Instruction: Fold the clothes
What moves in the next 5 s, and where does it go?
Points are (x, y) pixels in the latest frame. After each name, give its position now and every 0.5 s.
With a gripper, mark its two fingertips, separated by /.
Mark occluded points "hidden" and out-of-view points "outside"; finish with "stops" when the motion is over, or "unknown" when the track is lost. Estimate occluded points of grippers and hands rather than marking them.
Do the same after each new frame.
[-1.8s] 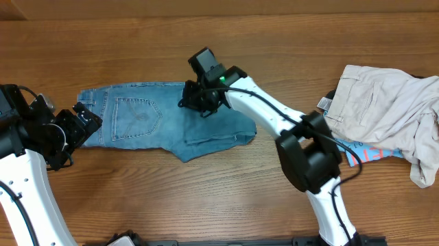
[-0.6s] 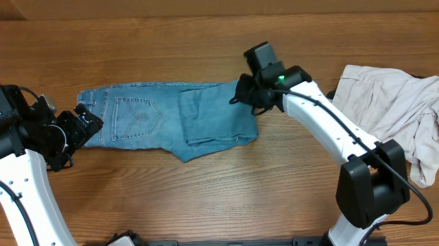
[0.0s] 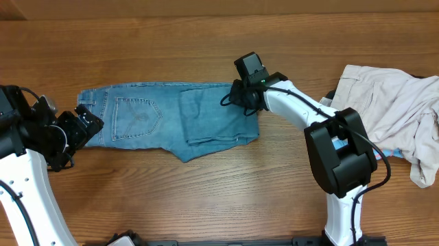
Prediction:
blue denim jeans: (170, 117) (170, 117) (170, 117) (170, 117) (168, 116) (166, 115) (180, 113) (193, 111) (198, 109) stops
robot's left gripper: (75, 150)/(102, 122) (69, 129)/(95, 104) (55, 132)/(80, 111) (80, 125)/(100, 109) (98, 130)/(99, 129) (73, 99)/(75, 98) (165, 87)/(167, 87) (185, 77)/(187, 76) (198, 75)/(202, 73) (200, 75)/(226, 64) (143, 94)/(170, 78)
robot's right gripper: (237, 97)/(242, 98) (257, 99)/(291, 108) (256, 111)/(290, 121) (253, 109)/(287, 118) (252, 110)/(286, 119) (249, 102)/(283, 112) (255, 111)/(286, 121) (252, 101)/(281, 113) (252, 101)/(281, 114) (252, 102)/(281, 115) (263, 96)/(270, 99)

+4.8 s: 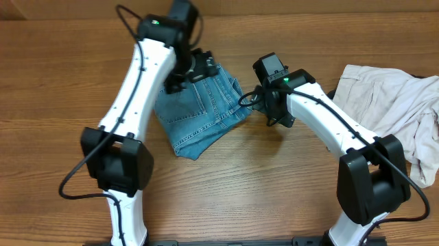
blue denim jeans: (200, 109) (201, 109) (201, 109) (201, 109) (204, 102) (145, 81) (73, 81) (69, 61) (66, 56) (56, 55) (60, 56)
robot's left gripper: (181, 88)/(211, 75) (149, 90)/(164, 83) (153, 93)/(169, 88) (162, 135)/(184, 129) (181, 121)/(182, 121) (133, 106)/(134, 105) (73, 106)/(73, 105) (77, 80)/(77, 79) (74, 80)/(75, 79) (64, 79)/(65, 78) (63, 87)/(81, 69)
robot's right gripper: (258, 106)/(282, 117) (222, 103)/(222, 103) (226, 111)/(231, 113) (242, 104)/(273, 112) stops

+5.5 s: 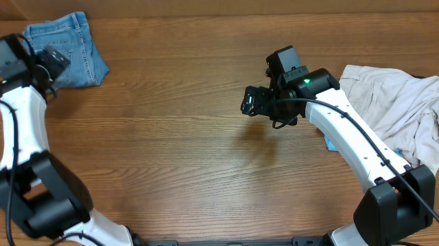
robot's left gripper: (35, 80)/(56, 57) (52, 90)/(54, 88) (13, 55)/(41, 29) (86, 108)/(132, 118) (156, 149)/(180, 186) (148, 147)/(174, 176) (99, 173)/(137, 190) (92, 176)/(131, 193) stops
robot's right gripper: (242, 109)/(273, 116) (244, 115)/(276, 122) (247, 118)/(279, 127) (289, 134)/(323, 144) (342, 179)/(373, 196) (344, 173)/(374, 191) (345, 173)/(375, 190) (388, 177)/(412, 206) (355, 135)/(381, 150) (333, 130)/(364, 134) (318, 137)/(353, 138)

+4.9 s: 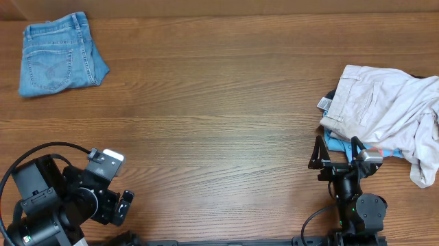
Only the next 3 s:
robot's left gripper: (92, 177)/(131, 193) (92, 177)/(131, 193) (123, 130)/(159, 162) (122, 123)/(164, 137) (116, 145)/(150, 141) (114, 148)/(148, 142) (114, 148)/(147, 142)

